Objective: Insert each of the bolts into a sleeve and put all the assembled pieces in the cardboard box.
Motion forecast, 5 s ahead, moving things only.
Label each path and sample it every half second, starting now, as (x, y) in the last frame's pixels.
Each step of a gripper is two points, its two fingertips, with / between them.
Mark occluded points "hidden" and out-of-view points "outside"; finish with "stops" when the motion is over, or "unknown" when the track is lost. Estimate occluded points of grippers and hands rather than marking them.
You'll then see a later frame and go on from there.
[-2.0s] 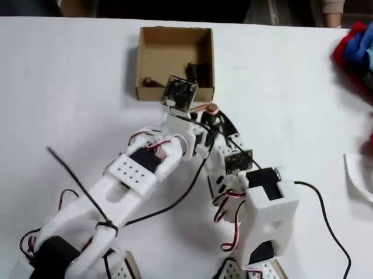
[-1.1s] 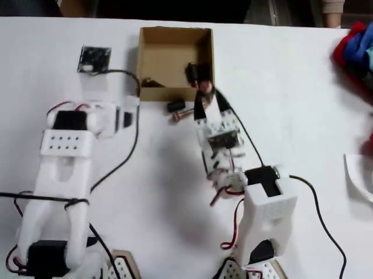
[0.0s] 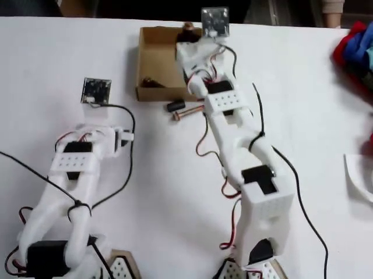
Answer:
copper bolt: (188, 33) (184, 42) (184, 51) (184, 60) hidden hidden hidden hidden hidden (184, 77) (184, 77)
black sleeve: (188, 36) (184, 42) (184, 50) (184, 58) hidden hidden hidden hidden (183, 73) stops
right gripper: (181, 35)/(194, 33) (180, 40)/(191, 40) (180, 48)/(191, 48) (180, 57)/(191, 57) (180, 62)/(193, 61) (179, 64)/(196, 63) (178, 66)/(199, 65) (182, 83)/(201, 68) (181, 107)/(183, 88) (180, 118)/(178, 99) (180, 118)/(178, 99)

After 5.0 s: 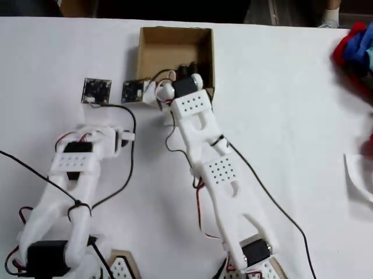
right gripper: (180, 118)/(178, 99) (178, 119)/(177, 102) (177, 112)/(176, 94) (177, 115)/(176, 98) (177, 116)/(176, 99) (176, 117)/(175, 100) (176, 117)/(175, 102) (177, 117)/(176, 105) (178, 117)/(177, 106) (177, 116)/(177, 105) (176, 109)/(182, 100)

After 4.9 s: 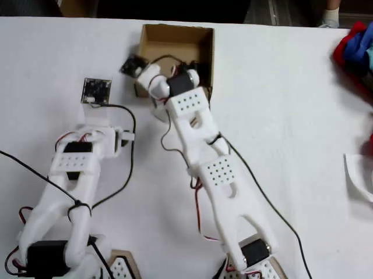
copper bolt: (196, 119) (196, 119) (196, 119) (196, 119) (196, 119) (196, 119) (196, 119) (196, 119) (196, 119) (196, 119) (188, 128)
left gripper: (97, 137)/(125, 141) (97, 137)/(125, 141) (97, 137)/(125, 141) (111, 132)/(137, 137) (126, 127)/(149, 134) (144, 119)/(166, 126) (164, 119)/(184, 124) (176, 125)/(194, 134) (182, 119)/(200, 128) (182, 119)/(200, 128) (173, 130)/(187, 138)
right gripper: (171, 110)/(176, 102) (197, 103)/(204, 95) (223, 96)/(231, 89) (247, 108)/(256, 104) (271, 120)/(282, 120) (286, 127)/(297, 129) stops

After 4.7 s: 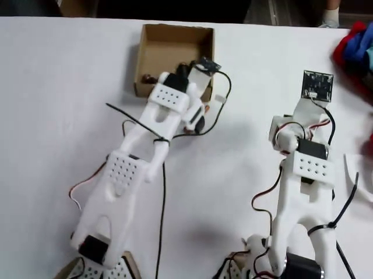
copper bolt: (196, 119) (182, 134) (167, 150) (153, 165) (152, 161) (150, 156) stops
left gripper: (182, 123)/(199, 131) (168, 135)/(179, 143) (154, 147)/(159, 155) (140, 159)/(139, 166) (137, 150)/(138, 156) (135, 140)/(138, 145) (133, 136)/(138, 139) (129, 141)/(145, 145) (125, 157)/(159, 159) (128, 167)/(165, 158) (135, 165)/(168, 148)
right gripper: (286, 127)/(297, 128) (286, 126)/(297, 127) (286, 124)/(297, 126) (286, 123)/(297, 125) (283, 124)/(294, 125) (280, 124)/(291, 126) (277, 124)/(288, 126) (275, 124)/(286, 125) (275, 124)/(286, 125) (271, 124)/(282, 125) (265, 125)/(276, 126)

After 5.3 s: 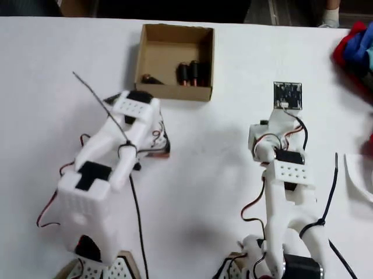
copper bolt: (150, 155) (147, 160) (144, 165) (136, 162) (130, 155) (129, 152) (129, 152) (129, 152) (133, 146) (146, 129) (142, 90)
left gripper: (137, 169)/(168, 154) (137, 167)/(157, 158) (138, 165)/(146, 162) (131, 161)/(137, 162) (125, 154)/(139, 156) (124, 146)/(149, 148) (125, 143)/(148, 146) (126, 145)/(139, 146) (131, 138)/(138, 138) (143, 115)/(151, 116) (138, 83)/(148, 83)
right gripper: (265, 125)/(276, 126) (265, 125)/(276, 126) (265, 125)/(276, 126) (265, 125)/(276, 126) (265, 125)/(276, 126) (265, 125)/(276, 126) (265, 125)/(276, 126) (265, 125)/(276, 126) (261, 124)/(273, 125) (251, 123)/(262, 123) (225, 121)/(238, 120)

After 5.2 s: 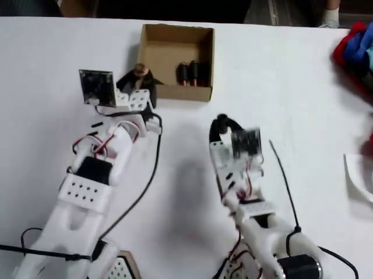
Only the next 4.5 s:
copper bolt: (140, 74) (180, 59) (197, 66) (207, 74) (212, 83) (212, 95) (212, 102) (213, 108) (214, 113) (214, 113)
black sleeve: (222, 123) (219, 114) (215, 113) (216, 112) (219, 111) (218, 111) (216, 113) (215, 116) stops
left gripper: (135, 70)/(147, 70) (175, 51)/(189, 54) (191, 59)/(205, 62) (200, 68)/(215, 72) (206, 78)/(220, 82) (206, 90)/(220, 95) (199, 91)/(221, 99) (191, 89)/(224, 101) (177, 92)/(216, 107) (145, 110)/(180, 121)
right gripper: (214, 121)/(228, 119) (211, 110)/(225, 108) (208, 110)/(221, 107) (208, 109)/(221, 106) (211, 107)/(224, 104) (211, 108)/(224, 105) (209, 110)/(223, 107) (208, 112)/(222, 109) stops

